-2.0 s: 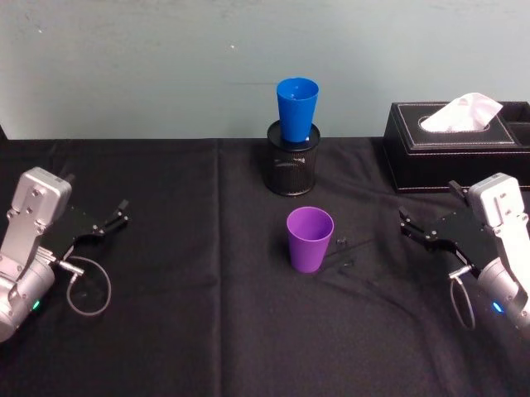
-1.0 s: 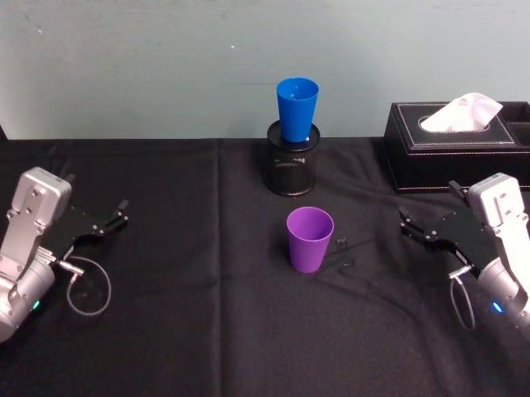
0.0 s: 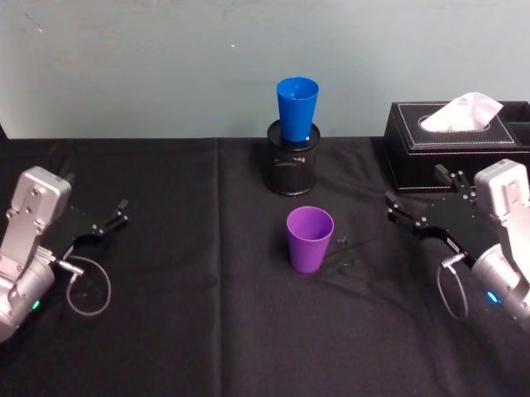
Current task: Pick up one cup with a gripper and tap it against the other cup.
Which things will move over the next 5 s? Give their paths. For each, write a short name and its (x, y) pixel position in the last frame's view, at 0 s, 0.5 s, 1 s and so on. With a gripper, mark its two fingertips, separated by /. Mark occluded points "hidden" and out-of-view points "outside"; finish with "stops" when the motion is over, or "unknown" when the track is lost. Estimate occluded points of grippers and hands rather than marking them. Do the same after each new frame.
purple plastic cup: (309, 238) (309, 238) (309, 238) (309, 238) (309, 238) (307, 236) (305, 236) (305, 237) (311, 225) (314, 209) (316, 190)
robot's right gripper: (390, 196)/(437, 170) (362, 239)/(402, 209) (330, 270)/(364, 237) (313, 267)/(346, 233) (304, 254)/(337, 221) (294, 240)/(327, 209) (286, 241)/(319, 209) (284, 241)/(316, 210) (292, 231)/(316, 208) (295, 206)/(320, 183) (296, 188)/(321, 164)

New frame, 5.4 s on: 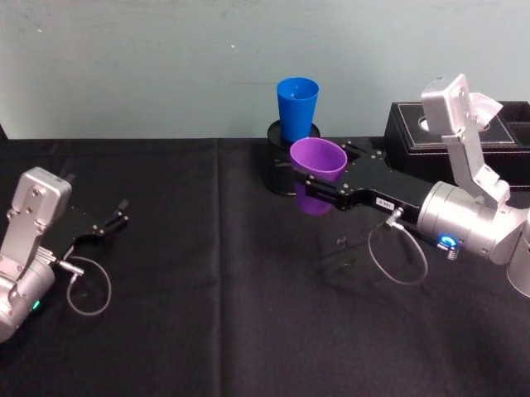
purple plastic cup: (317, 175) (318, 170) (318, 170) (318, 170) (318, 170) (318, 170) (295, 190) (288, 191) (295, 180) (305, 169) (306, 151)
robot's right gripper: (298, 171)/(323, 146) (298, 168)/(324, 143) (298, 168)/(324, 143) (298, 168)/(324, 143) (298, 168)/(324, 143) (298, 168)/(324, 143) (276, 187)/(300, 165) (268, 188)/(292, 167) (277, 177)/(301, 156) (286, 165)/(311, 144) (288, 146)/(314, 128)

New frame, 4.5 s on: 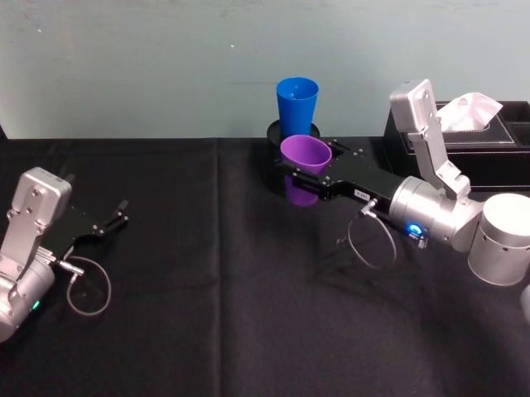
purple plastic cup: (305, 169) (306, 151) (304, 141) (305, 134) (307, 127) stops
robot's right gripper: (286, 165)/(311, 144) (288, 146)/(314, 128) (286, 134)/(312, 117) (287, 124)/(313, 108) (287, 116)/(313, 101) stops

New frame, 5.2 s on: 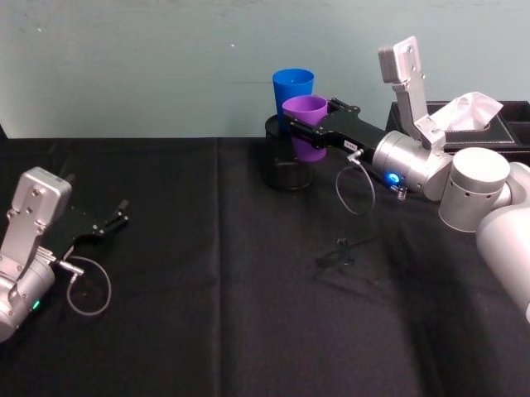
purple plastic cup: (306, 127) (306, 127) (308, 132) (311, 146) (327, 181) (325, 224) (316, 238) (314, 246) (315, 248) stops
robot's right gripper: (287, 116)/(312, 101) (287, 116)/(312, 101) (288, 123)/(314, 108) (292, 137)/(317, 120) (309, 171)/(332, 150) (306, 220)/(328, 196) (298, 234)/(319, 211) (296, 242)/(316, 218) (295, 243)/(318, 216) (294, 246)/(321, 214) (299, 222)/(330, 188)

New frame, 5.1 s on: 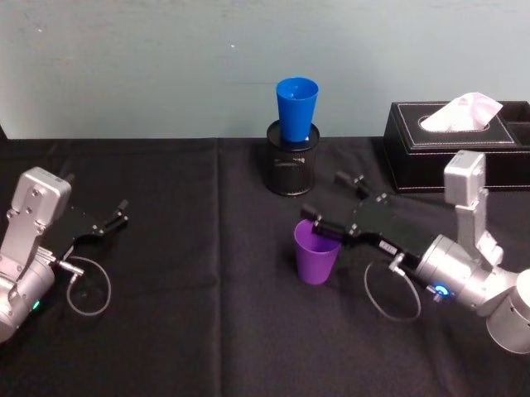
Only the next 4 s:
robot's right gripper: (305, 208)/(338, 176) (369, 178)/(415, 164) (400, 194)/(449, 186) stops

